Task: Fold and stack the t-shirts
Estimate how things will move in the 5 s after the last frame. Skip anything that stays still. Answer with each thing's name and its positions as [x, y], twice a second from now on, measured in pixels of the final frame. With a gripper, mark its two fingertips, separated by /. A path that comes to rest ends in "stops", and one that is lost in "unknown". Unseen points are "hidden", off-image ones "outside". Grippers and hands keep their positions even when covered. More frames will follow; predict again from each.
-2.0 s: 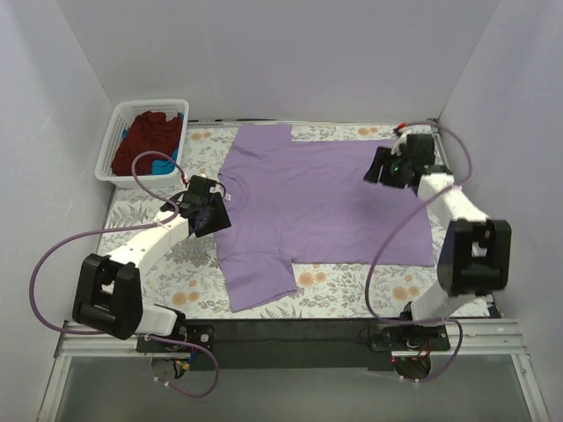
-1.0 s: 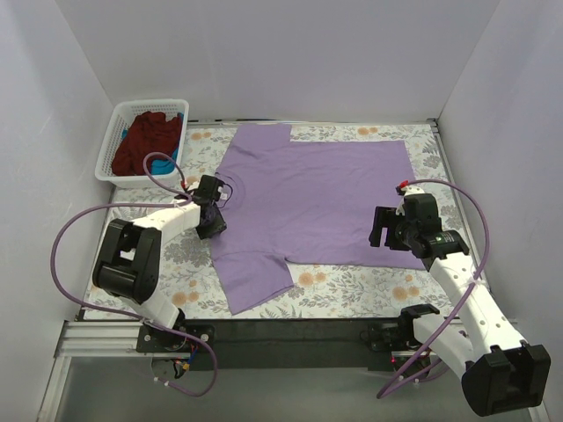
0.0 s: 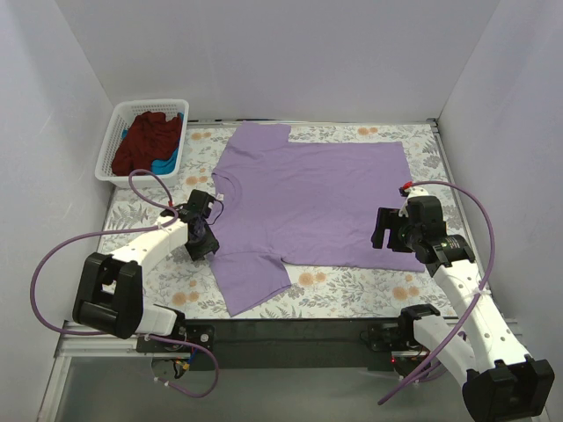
purple t-shirt: [303, 209] [303, 209] [303, 209] [303, 209] [303, 209] [303, 209] [303, 209] [303, 206] [303, 199] [303, 193] [303, 188]
robot's left gripper: [204, 258]/[213, 253] [203, 262]/[212, 257] [208, 258]/[210, 256] [208, 258]/[210, 256] [208, 258]/[210, 256] [207, 257]/[210, 256] [206, 255]/[209, 254] [207, 242]/[210, 240] [209, 226]/[211, 225] [208, 214]/[210, 213] [207, 203]/[209, 202]
robot's right gripper: [373, 238]/[400, 240] [372, 239]/[399, 241] [382, 247]/[407, 252] [412, 261]/[427, 270] [410, 267]/[419, 274] [417, 270]/[417, 270] [419, 257]/[419, 257] [419, 247]/[419, 247] [423, 233]/[423, 233] [423, 217]/[423, 217] [421, 200]/[421, 200]

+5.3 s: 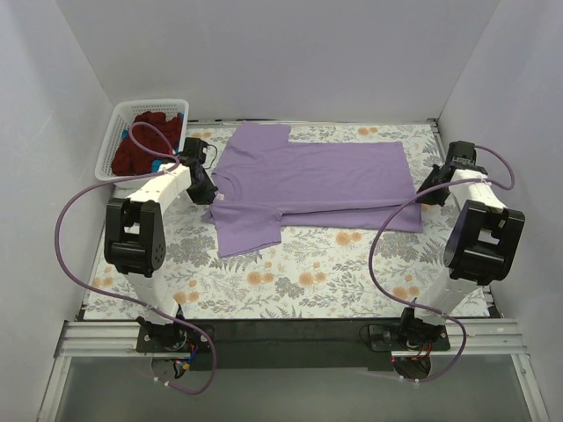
robot's left gripper: [208, 203]/[211, 202] [208, 202]/[210, 201] [208, 201]/[211, 199] [196, 202]/[213, 192] [222, 245]/[243, 240] [225, 248]/[238, 245] [231, 242]/[233, 241] [245, 174]/[247, 173] [243, 155]/[246, 155] [238, 155]/[256, 151] [203, 189]/[219, 180]
robot's right gripper: [419, 200]/[419, 200] [418, 195]/[418, 195] [414, 198]/[414, 198] [399, 180]/[420, 189] [346, 220]/[368, 220] [338, 244]/[360, 243] [338, 248]/[360, 246] [332, 246]/[353, 242] [327, 242]/[345, 237] [332, 236]/[352, 232] [369, 205]/[382, 214]

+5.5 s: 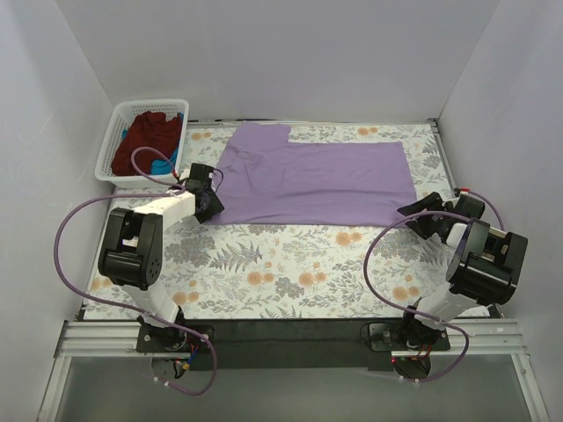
purple t-shirt: [308, 180] [302, 191] [297, 197] [301, 201] [307, 203] [309, 205] [309, 215] [309, 224] stops
robot's left gripper: [209, 218]/[218, 212] [199, 240]/[208, 233] [192, 237]/[205, 227] [199, 232]/[213, 222] [202, 234]/[216, 225] [224, 233]/[239, 227] [219, 257]/[233, 250] [209, 265]/[227, 254] [207, 198]/[220, 192] [212, 191]/[223, 186] [218, 191]/[226, 188]
robot's right gripper: [400, 210]/[408, 222] [409, 222]/[417, 236] [391, 207]/[402, 218] [393, 209]/[402, 221] [400, 217]/[414, 229] [339, 228]/[357, 227] [341, 250]/[359, 247] [341, 269]/[359, 265] [337, 250]/[355, 246] stops

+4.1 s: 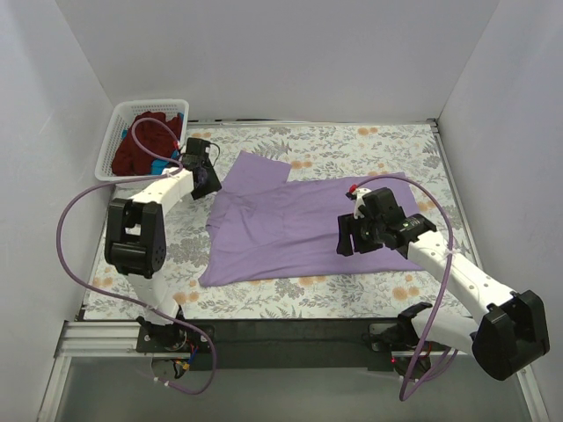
robot's left gripper: [205, 195]/[217, 190] [213, 191]/[224, 186] [220, 190]/[224, 188] [221, 190]/[223, 189] [221, 189]/[223, 189] [220, 189]/[223, 189] [220, 189]/[223, 189] [216, 190]/[219, 189] [213, 189]/[216, 188] [209, 190]/[212, 189] [206, 202]/[209, 201]
robot's right gripper: [337, 250]/[355, 246] [335, 252]/[353, 248] [337, 248]/[354, 243] [374, 196]/[392, 198] [402, 173]/[414, 175] [395, 173]/[406, 174] [400, 174]/[400, 174] [399, 177]/[399, 177] [412, 173]/[412, 173] [421, 185]/[421, 185] [425, 199]/[425, 199]

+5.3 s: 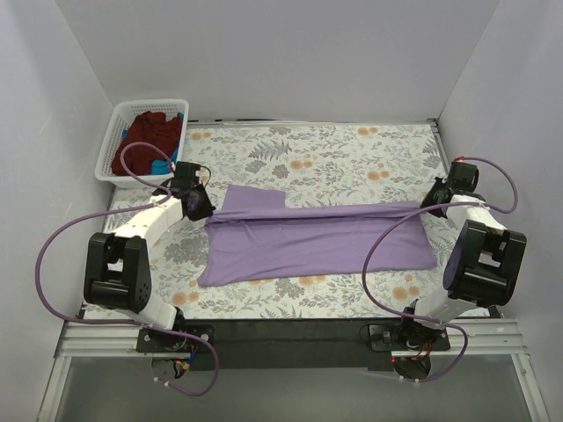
purple t-shirt: [311, 239] [311, 240] [311, 240] [311, 240] [312, 242] [313, 243] [314, 244] [313, 251] stops
robot's left gripper: [209, 214]/[211, 213] [208, 231]/[216, 226] [194, 223]/[216, 211] [190, 237]/[213, 225] [191, 233]/[213, 222] [191, 233]/[213, 222] [192, 234]/[213, 223] [192, 234]/[213, 223] [192, 235]/[214, 224] [210, 235]/[217, 230] [219, 241]/[222, 239]
robot's right gripper: [426, 208]/[426, 208] [417, 210]/[429, 217] [358, 184]/[371, 185] [286, 202]/[296, 197] [272, 200]/[281, 195] [274, 203]/[274, 203] [264, 234]/[264, 234] [265, 268]/[265, 268] [268, 283]/[272, 273] [266, 246]/[274, 237] [334, 215]/[346, 214]

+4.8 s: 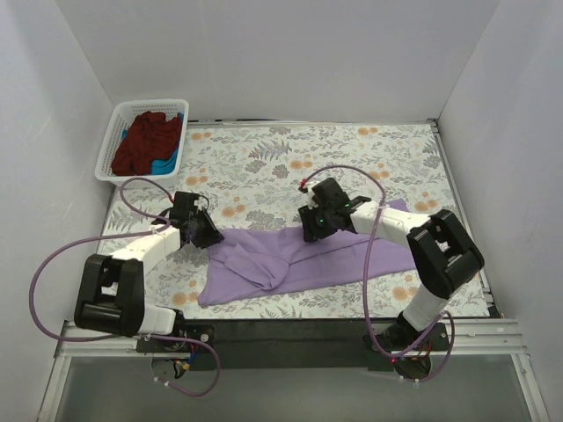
purple t-shirt: [312, 256] [314, 248] [313, 233] stops
robot's left gripper: [218, 240]/[223, 237] [219, 234]/[221, 232] [213, 213]/[218, 209] [191, 203]/[205, 192] [176, 232]/[191, 220] [177, 236]/[191, 225] stops
robot's right gripper: [305, 238]/[315, 233] [373, 208]/[384, 211] [392, 194]/[400, 201] [328, 185]/[338, 184] [235, 235]/[242, 227] [228, 239]/[234, 231] [230, 241]/[235, 234] [233, 237]/[234, 235] [231, 232]/[231, 232] [230, 243]/[230, 243] [230, 259]/[230, 259]

